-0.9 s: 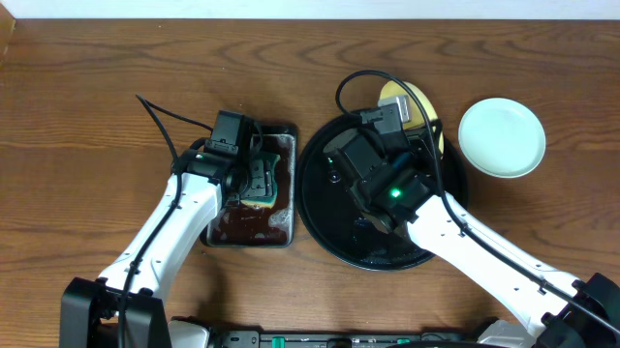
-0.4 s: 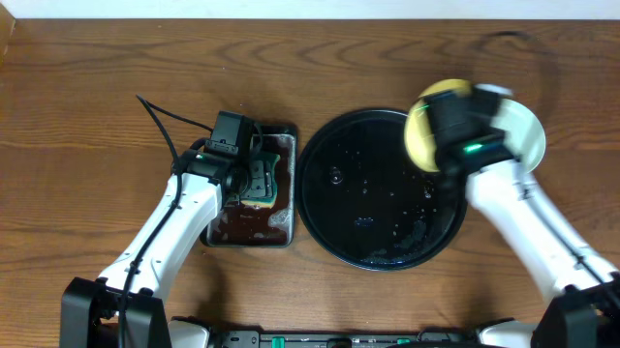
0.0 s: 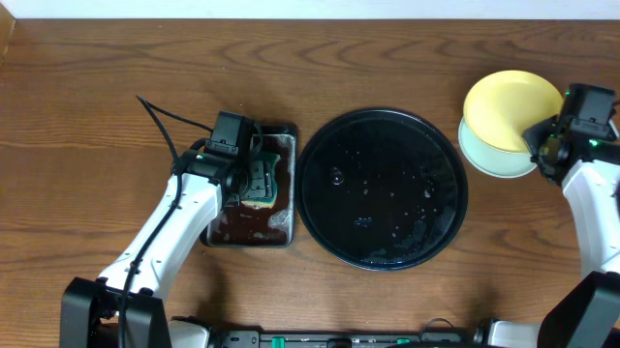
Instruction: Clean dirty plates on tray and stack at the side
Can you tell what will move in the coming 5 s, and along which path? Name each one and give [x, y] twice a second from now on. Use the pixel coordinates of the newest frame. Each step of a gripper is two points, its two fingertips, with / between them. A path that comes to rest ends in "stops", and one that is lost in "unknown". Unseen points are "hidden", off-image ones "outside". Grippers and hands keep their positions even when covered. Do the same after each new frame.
yellow plate: [513, 111] [510, 122] [502, 137] stops
robot's left gripper: [233, 185]/[266, 183] [233, 185]/[266, 183] [233, 183]/[267, 182] [209, 203]/[244, 196] [198, 221]/[235, 213] [189, 216]/[227, 212] stops
robot's right gripper: [544, 145]/[544, 145] [537, 154]/[538, 156] [506, 135]/[533, 166] [427, 173]/[469, 182] [427, 186]/[475, 186] [450, 226]/[502, 224] [449, 250]/[501, 249] [460, 248]/[514, 249] [472, 213]/[529, 212] [460, 192]/[514, 189] [442, 203]/[495, 195]

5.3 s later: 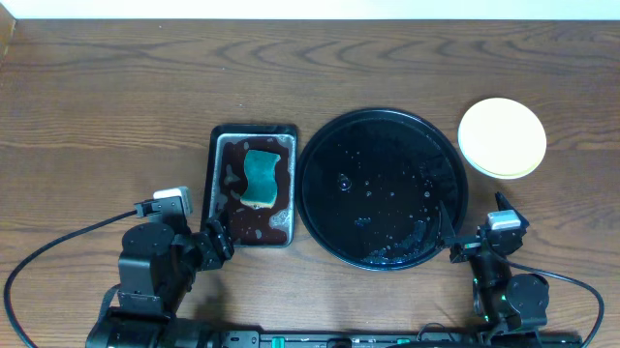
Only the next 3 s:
robot's left gripper: [189, 216]/[227, 212] [189, 216]/[227, 212] [182, 212]/[220, 207] [180, 192]/[218, 193] [186, 196]/[226, 199] stops

